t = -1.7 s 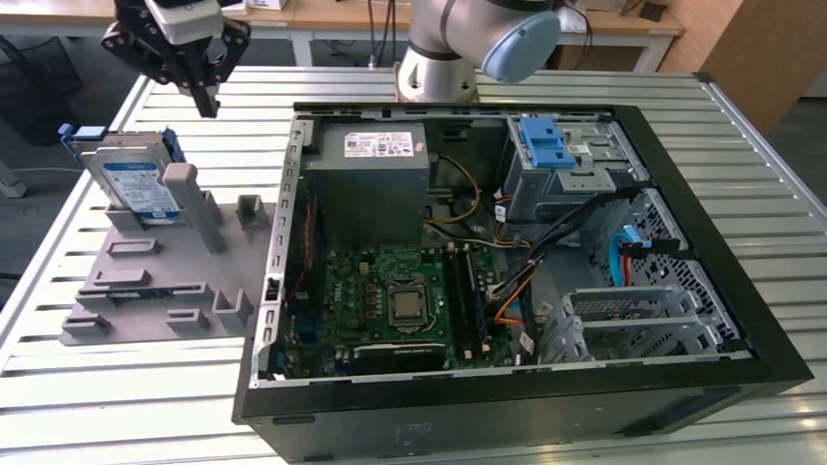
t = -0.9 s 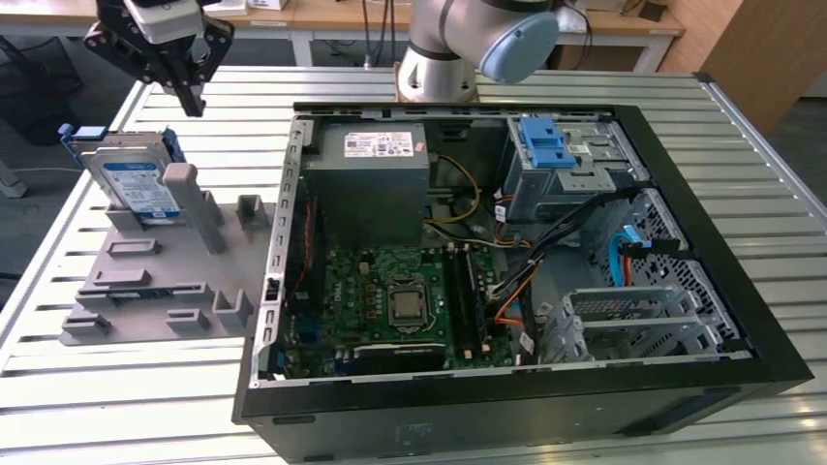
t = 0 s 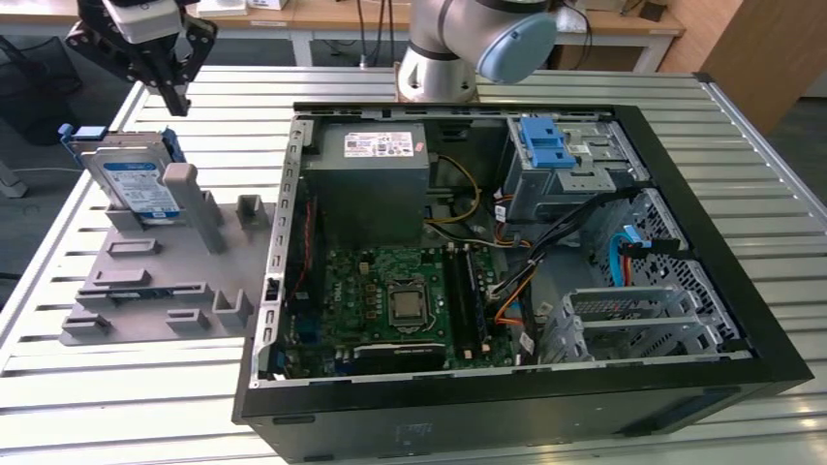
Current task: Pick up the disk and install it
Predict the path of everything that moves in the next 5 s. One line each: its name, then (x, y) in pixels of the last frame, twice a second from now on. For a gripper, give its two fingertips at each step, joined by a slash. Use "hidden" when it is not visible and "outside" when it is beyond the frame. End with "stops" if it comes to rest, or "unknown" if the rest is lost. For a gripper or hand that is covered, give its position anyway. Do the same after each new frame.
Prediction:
gripper: (182, 115)/(182, 115) (175, 115)/(175, 115) (166, 115)/(166, 115) (162, 116)/(161, 116) (161, 116)/(161, 116) (154, 116)/(153, 116) (145, 116)/(144, 116) (135, 116)/(134, 116) (125, 117)/(124, 117) (119, 117)/(118, 117) (114, 117)/(113, 117)

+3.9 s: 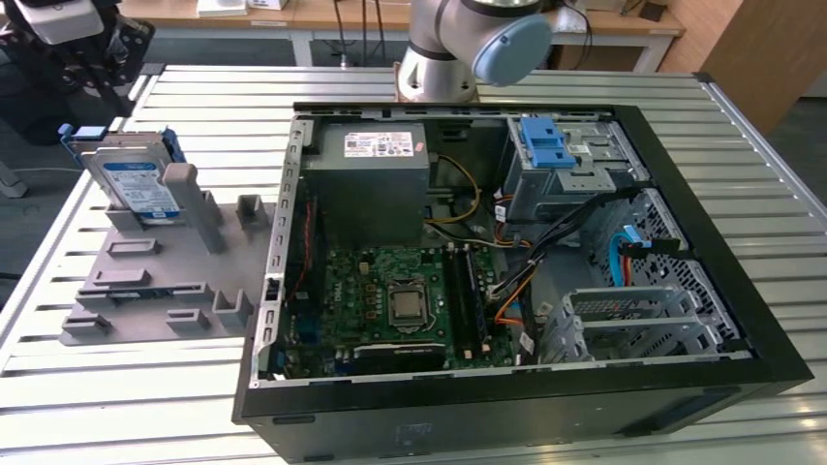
gripper: (126, 117)/(125, 117) (120, 117)/(120, 117) (115, 117)/(114, 117) (110, 118)/(109, 118) (103, 118)/(102, 118) (95, 118)/(94, 118) (87, 119)/(86, 119) (81, 119)/(80, 119) stops

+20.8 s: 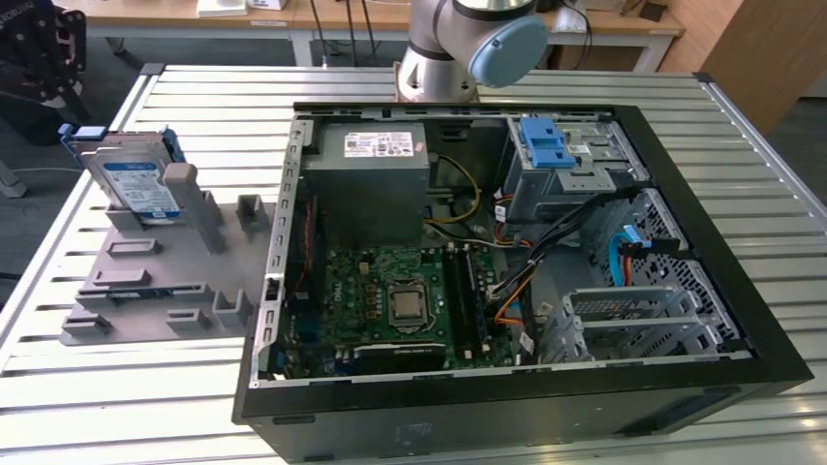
gripper: (80, 124)/(79, 124) (80, 124)/(79, 125) (80, 125)/(79, 125) (80, 125)/(79, 126) (79, 126)/(79, 127) (83, 122)/(75, 132) (90, 120)/(72, 142) (95, 122)/(74, 151) (98, 128)/(79, 157) (101, 134)/(82, 163) (104, 139)/(86, 168)

